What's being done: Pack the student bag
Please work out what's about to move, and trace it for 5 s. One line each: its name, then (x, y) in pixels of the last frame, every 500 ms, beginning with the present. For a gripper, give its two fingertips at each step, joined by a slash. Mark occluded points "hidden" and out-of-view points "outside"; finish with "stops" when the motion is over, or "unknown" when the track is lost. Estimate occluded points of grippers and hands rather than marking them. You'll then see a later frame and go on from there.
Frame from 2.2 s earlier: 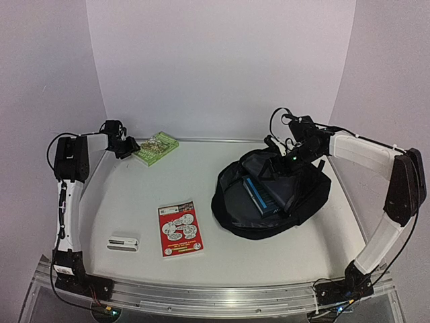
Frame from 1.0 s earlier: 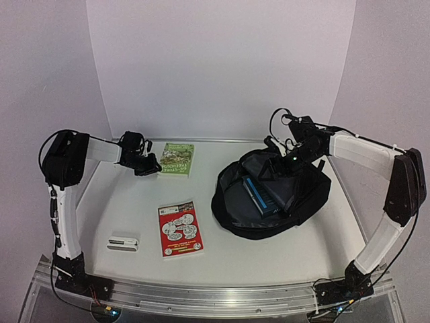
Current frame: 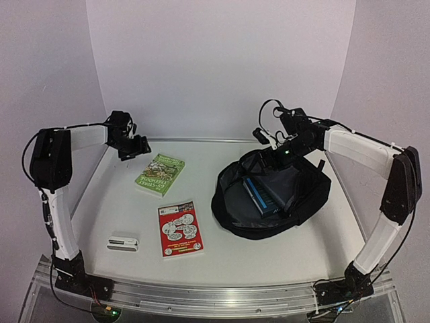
green book: (161, 175) (161, 175) (165, 186) (170, 197) (171, 199) (171, 198) (172, 194) (175, 196) (174, 209) (174, 212) (175, 207)
left gripper: (150, 151)/(135, 157) (167, 152)/(154, 159) (170, 153)/(155, 159) (172, 154)/(156, 159) (157, 185)/(142, 195) (155, 193)/(140, 204) (156, 192)/(143, 201) (157, 195)/(144, 204) (159, 206)/(144, 217) (162, 210)/(144, 223) (159, 203)/(148, 214)
right gripper: (247, 172)/(251, 173) (247, 172)/(251, 172) (226, 173)/(232, 174) (205, 175)/(212, 177) (185, 185)/(191, 185) (186, 197)/(191, 198) (187, 196)/(192, 196) (191, 200)/(196, 201) (190, 211)/(196, 212) (193, 214)/(198, 214) (195, 212)/(200, 212)

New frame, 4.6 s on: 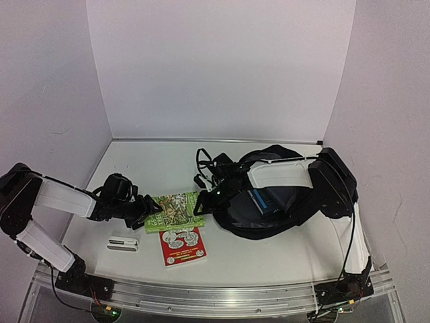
green book: (175, 211) (175, 206) (174, 204) (166, 184) (170, 178) (180, 177) (194, 179) (225, 178) (240, 183) (247, 181) (244, 176)
black backpack: (270, 194) (270, 194) (270, 194) (270, 194) (270, 194) (270, 194) (269, 193) (264, 190) (263, 190) (261, 190) (259, 192)
left gripper: (163, 210)/(144, 223) (159, 201)/(148, 211) (162, 202)/(152, 212) (153, 183)/(146, 192) (158, 177)/(151, 187) (167, 175)/(160, 185) (181, 177)/(173, 187) (211, 176)/(203, 186) (227, 181)/(219, 190) (237, 177)/(229, 187) (238, 174)/(231, 184)
right gripper: (194, 214)/(199, 214) (196, 212)/(200, 212) (193, 213)/(198, 213) (202, 186)/(209, 187) (229, 183)/(238, 186) (260, 186)/(269, 189) (263, 181)/(268, 184) (262, 170)/(266, 172) (263, 170)/(267, 171) stops

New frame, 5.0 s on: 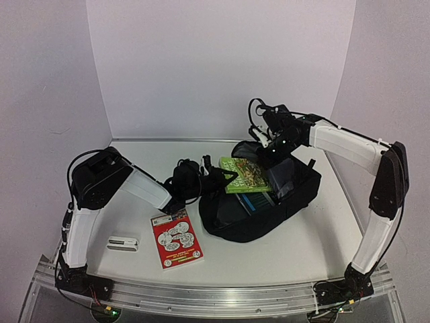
green book: (244, 176) (246, 181) (249, 184) (258, 179) (264, 177) (266, 178) (266, 178) (266, 178) (266, 178) (266, 178) hidden
red book: (176, 238) (176, 238) (176, 238) (176, 238) (176, 238) (176, 238) (176, 238) (170, 230) (164, 219) stops
left gripper: (238, 174)/(231, 184) (243, 178)/(237, 186) (243, 189)/(239, 194) (256, 183)/(251, 189) (248, 181)/(240, 188) (225, 214)/(218, 218) (214, 248)/(204, 267) (200, 229)/(186, 241) (187, 203)/(170, 206) (171, 182)/(152, 190) (159, 195)/(138, 205)
right gripper: (262, 167)/(266, 168) (262, 167)/(266, 168) (262, 167)/(266, 168) (263, 166)/(267, 168) (260, 165)/(268, 167) (248, 166)/(263, 167) (244, 166)/(259, 168) (241, 164)/(255, 165) (236, 161)/(250, 161) (200, 200)/(214, 200) (177, 241)/(190, 236)

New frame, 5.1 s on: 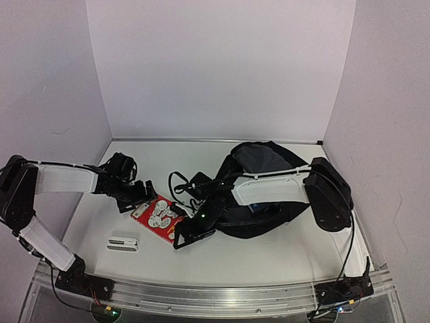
red book: (163, 217) (163, 214) (168, 204) (169, 197) (170, 191) (172, 185) (177, 184) (185, 177) (206, 143) (212, 130) (209, 131)
left gripper: (157, 197)/(136, 208) (156, 197)/(138, 207) (151, 196)/(140, 204) (150, 191)/(142, 198) (150, 183)/(144, 190) (149, 179)/(144, 185) (154, 177)/(148, 184) (158, 171)/(152, 181) (156, 146)/(151, 165) (167, 138)/(163, 157) (187, 141)/(184, 156)
right gripper: (174, 247)/(187, 241) (172, 233)/(183, 228) (181, 215)/(189, 213) (182, 210)/(190, 208) (182, 208)/(190, 206) (176, 196)/(193, 203) (182, 197)/(197, 199) (192, 193)/(203, 188) (211, 149)/(217, 149) (217, 132)/(222, 135) (215, 132)/(221, 137)

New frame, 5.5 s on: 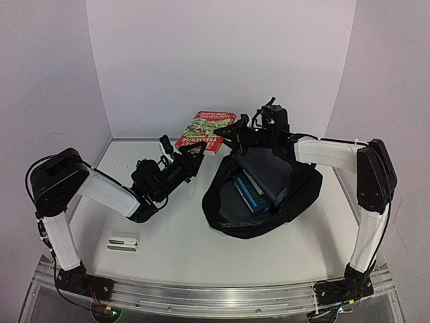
red book: (206, 132) (205, 132) (204, 132) (204, 132) (197, 142) (191, 153) (184, 165) (190, 168) (200, 170) (211, 173) (223, 179)
left gripper: (206, 143)/(204, 155) (202, 142)/(200, 154) (199, 142)/(196, 153) (195, 141)/(192, 153) (188, 149)/(185, 160) (181, 159)/(176, 168) (174, 168)/(168, 176) (177, 171)/(171, 178) (186, 172)/(179, 180) (196, 175)/(189, 182) (210, 180)/(204, 186)
right gripper: (213, 132)/(220, 139) (212, 132)/(220, 140) (212, 133)/(219, 141) (211, 133)/(218, 143) (223, 148)/(231, 156) (237, 165)/(245, 170) (250, 181)/(258, 184) (256, 179)/(263, 181) (260, 170)/(265, 171) (261, 165)/(265, 167) (260, 165)/(264, 167)

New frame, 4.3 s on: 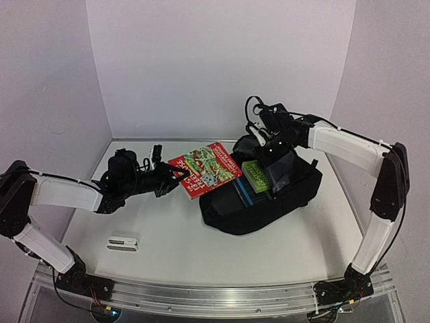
green book: (264, 174) (263, 174) (261, 174) (260, 174) (260, 174) (259, 175) (259, 176) (258, 178) (258, 179) (257, 181) (255, 182)
red book: (205, 170) (217, 176) (230, 182) (241, 188) (246, 184) (251, 180) (256, 177) (258, 178) stops
black backpack: (260, 186) (259, 186) (258, 186) (257, 186) (255, 188) (253, 189) (251, 190) stops
blue book: (257, 188) hidden hidden hidden hidden hidden (247, 194) stops
left gripper: (189, 173)/(183, 180) (204, 178)/(197, 184) (218, 182)/(212, 188) (231, 186)/(225, 191) (236, 181)/(230, 187) (240, 176)/(235, 182) (244, 171)/(240, 178) (243, 170)/(237, 177) (245, 168)/(238, 176) (244, 169)/(234, 177) (222, 176)/(206, 186)
right gripper: (261, 166)/(265, 167) (260, 165)/(264, 167) (260, 165)/(264, 166) (259, 165)/(263, 166) (257, 165)/(261, 167) (255, 166)/(260, 168) (254, 166)/(259, 168) (254, 166)/(259, 168) (254, 166)/(259, 168) (249, 167)/(257, 170) (241, 168)/(254, 172)

